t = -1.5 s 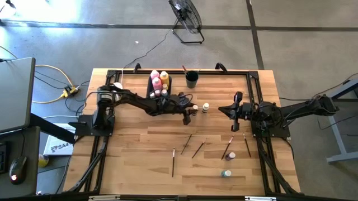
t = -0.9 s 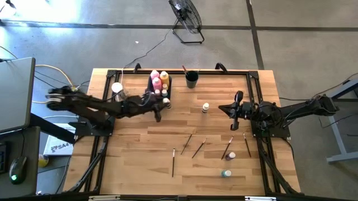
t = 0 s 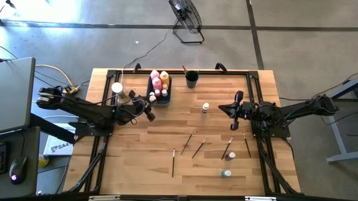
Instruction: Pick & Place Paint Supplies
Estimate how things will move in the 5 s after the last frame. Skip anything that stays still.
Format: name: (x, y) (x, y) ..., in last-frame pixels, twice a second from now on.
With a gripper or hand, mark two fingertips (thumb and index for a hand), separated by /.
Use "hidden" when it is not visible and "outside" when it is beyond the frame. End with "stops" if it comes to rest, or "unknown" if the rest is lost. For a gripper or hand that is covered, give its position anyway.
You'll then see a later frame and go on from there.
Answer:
robot's left gripper: (154, 95)/(157, 99) (157, 93)/(160, 96) (158, 95)/(161, 98) (159, 96)/(162, 99) (159, 96)/(162, 99) (157, 94)/(161, 98) (158, 92)/(164, 98) (162, 89)/(168, 96) (168, 89)/(173, 96) (176, 101)/(178, 109) (177, 103)/(179, 111)

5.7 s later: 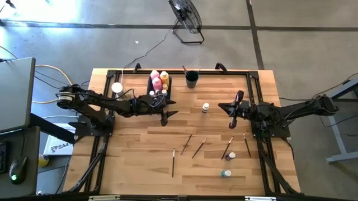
robot's left gripper: (177, 103)/(179, 111) (176, 106)/(177, 111) (177, 114)/(178, 116) (178, 118)/(179, 120) (174, 121)/(175, 123) (171, 134)/(171, 134) (172, 137)/(174, 138) (172, 142)/(177, 145) (170, 146)/(176, 149) stops

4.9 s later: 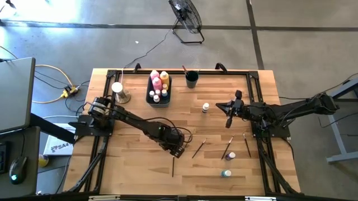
robot's left gripper: (171, 148)/(176, 152) (172, 148)/(178, 152) (174, 145)/(181, 148) (173, 151)/(180, 153) (175, 146)/(182, 149) (175, 146)/(182, 149) (174, 144)/(181, 147) (173, 144)/(179, 146) (174, 148)/(179, 149) stops
robot's right gripper: (216, 104)/(216, 104) (215, 112)/(215, 112) (215, 119)/(215, 119) stops

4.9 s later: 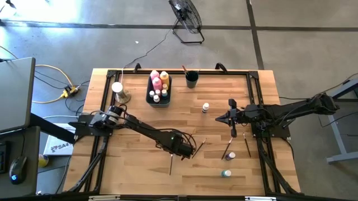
thin dark-handled paintbrush: (171, 161) (174, 163) (174, 163) (174, 163) (174, 163) (174, 163) (173, 161) (173, 154) (175, 142) hidden hidden
robot's left gripper: (173, 148)/(177, 150) (177, 145)/(182, 147) (170, 146)/(176, 147) (171, 147)/(176, 148) (171, 147)/(176, 147) (174, 147)/(175, 147) (174, 146)/(175, 146) (178, 140)/(178, 140) (180, 128)/(180, 128) (180, 107)/(180, 107) (173, 79)/(173, 79)

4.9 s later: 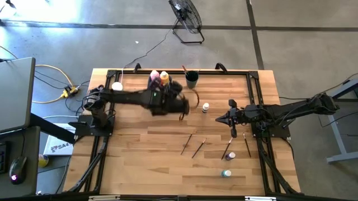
human hand: outside outside outside (191, 199)/(190, 194) (187, 197)/(186, 192) (185, 196)/(183, 191) (184, 196)/(181, 190) (182, 195)/(180, 189) outside outside outside
robot's left gripper: (172, 82)/(172, 82) (196, 68)/(196, 68) (205, 58)/(205, 58) (205, 59)/(205, 59) (201, 61)/(201, 61) (197, 63)/(197, 63) (197, 63)/(197, 63) (195, 61)/(198, 64) (191, 56)/(195, 60) (191, 67)/(194, 72) (193, 88)/(196, 94)

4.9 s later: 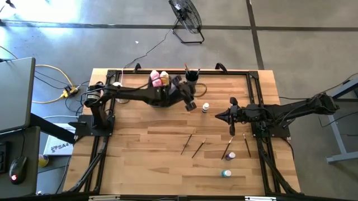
robot's left gripper: (192, 85)/(195, 90) (195, 98)/(198, 102) (195, 107)/(199, 111) (194, 116)/(198, 120) (192, 117)/(196, 121) (191, 122)/(195, 126) (193, 124)/(196, 128) stops

